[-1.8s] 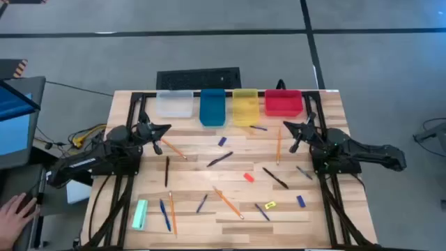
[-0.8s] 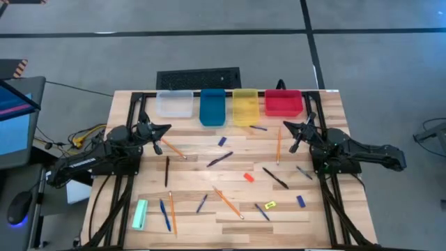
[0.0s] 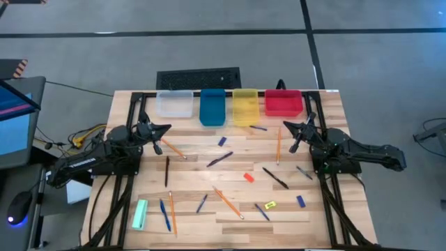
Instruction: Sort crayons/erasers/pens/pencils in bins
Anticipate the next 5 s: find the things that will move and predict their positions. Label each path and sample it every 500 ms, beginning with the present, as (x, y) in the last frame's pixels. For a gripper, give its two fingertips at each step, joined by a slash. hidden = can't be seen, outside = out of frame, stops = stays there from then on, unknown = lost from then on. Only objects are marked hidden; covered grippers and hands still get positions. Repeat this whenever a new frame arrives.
robot's left gripper: (172, 126)/(172, 126) (172, 130)/(172, 130) (171, 124)/(171, 124) (168, 119)/(168, 119) (169, 121)/(169, 121) (172, 126)/(172, 126) (173, 130)/(173, 130) (179, 128)/(179, 128) (187, 134)/(187, 134) (189, 150)/(189, 150) (187, 157)/(185, 161)

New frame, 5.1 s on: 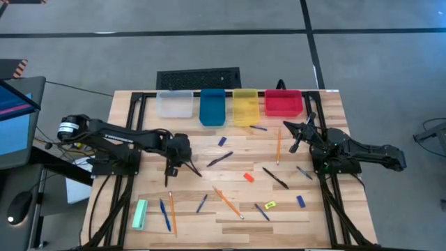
orange pencil: hidden hidden hidden hidden hidden (191, 119) (205, 100) (212, 91) (218, 93) (215, 98) (213, 101)
robot's left gripper: (187, 158)/(185, 163) (184, 153)/(182, 158) (182, 153)/(180, 157) (181, 156)/(181, 156) (189, 148)/(189, 148) (194, 128)/(194, 128) (209, 94)/(209, 94) (215, 79)/(215, 79) (222, 82)/(222, 82) (220, 88)/(221, 88) (219, 91)/(219, 91)

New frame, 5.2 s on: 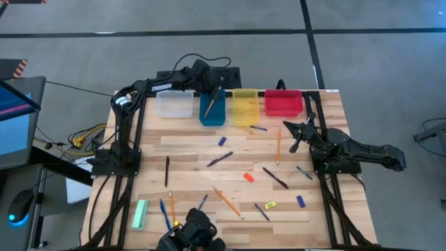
robot's left gripper: (218, 93)/(218, 93) (217, 93)/(219, 94) (218, 89)/(219, 89) (221, 111)/(221, 111) (206, 131)/(206, 131) (203, 127)/(203, 127) stops
robot's right gripper: (284, 123)/(284, 122) (284, 123)/(284, 122) (284, 123)/(284, 122) (284, 123)/(284, 122) (283, 125)/(283, 124) (281, 128)/(281, 128) (272, 139)/(273, 137) (273, 152)/(275, 147) (270, 176)/(275, 170) stops

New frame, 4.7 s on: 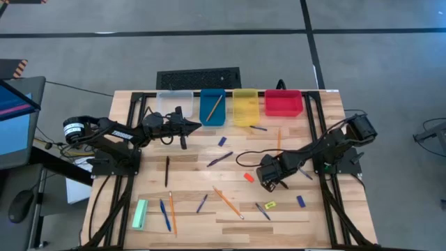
black pen: (276, 178) (275, 175) (270, 165) (258, 144) (249, 127) (249, 127) (249, 127) (249, 127) (249, 127) (249, 130) (248, 134)
blue crayon: (259, 128) (259, 128) (259, 128) (259, 128) (259, 129) (262, 134) (263, 138) (262, 137) (262, 137) (262, 137) hidden
robot's right gripper: (272, 178)/(275, 174) (272, 175)/(273, 173) (268, 170)/(269, 168) (254, 132)/(255, 129) (251, 109)/(252, 107) (251, 128)/(251, 126) (258, 131)/(259, 129) (258, 132)/(261, 126) (257, 130)/(259, 124) (257, 134)/(258, 132) (255, 137)/(256, 131)

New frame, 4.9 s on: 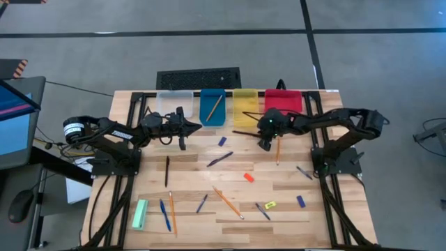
black pen: (248, 134) (248, 134) (248, 133) (249, 135) (249, 137) (257, 125) (268, 111) (280, 104) stops
robot's right gripper: (256, 137)/(257, 133) (255, 138)/(256, 133) (254, 140)/(255, 136) (254, 140)/(254, 138) (253, 140)/(253, 138) (256, 129)/(257, 127) (267, 111)/(268, 109) (291, 104)/(291, 101) (289, 106)/(289, 104) stops

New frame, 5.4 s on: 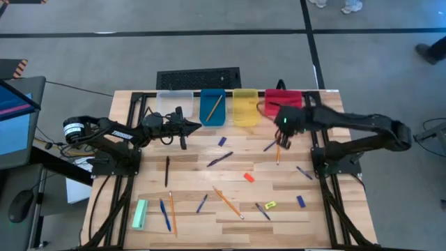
gray-blue crayon: (305, 173) (305, 173) (305, 173) (305, 173) (305, 173) (304, 173) (293, 174) (275, 167) (255, 156) (245, 156) (240, 162)
robot's left gripper: (202, 125)/(202, 125) (202, 125)/(202, 125) (202, 125)/(202, 125) (202, 125)/(202, 125) (202, 125)/(202, 125) (202, 125)/(202, 125) (202, 126)/(202, 126) (202, 126)/(202, 126) (202, 126)/(202, 126) (202, 126)/(202, 126) (206, 134)/(206, 134)
robot's right gripper: (280, 131)/(280, 131) (289, 167)/(290, 165) (297, 169)/(300, 166) (297, 169)/(300, 166) (296, 170)/(299, 167) (294, 170)/(295, 169) (285, 171)/(285, 170) (265, 163)/(266, 162) (244, 150)/(245, 149) (237, 148)/(238, 145) (246, 147)/(246, 146)

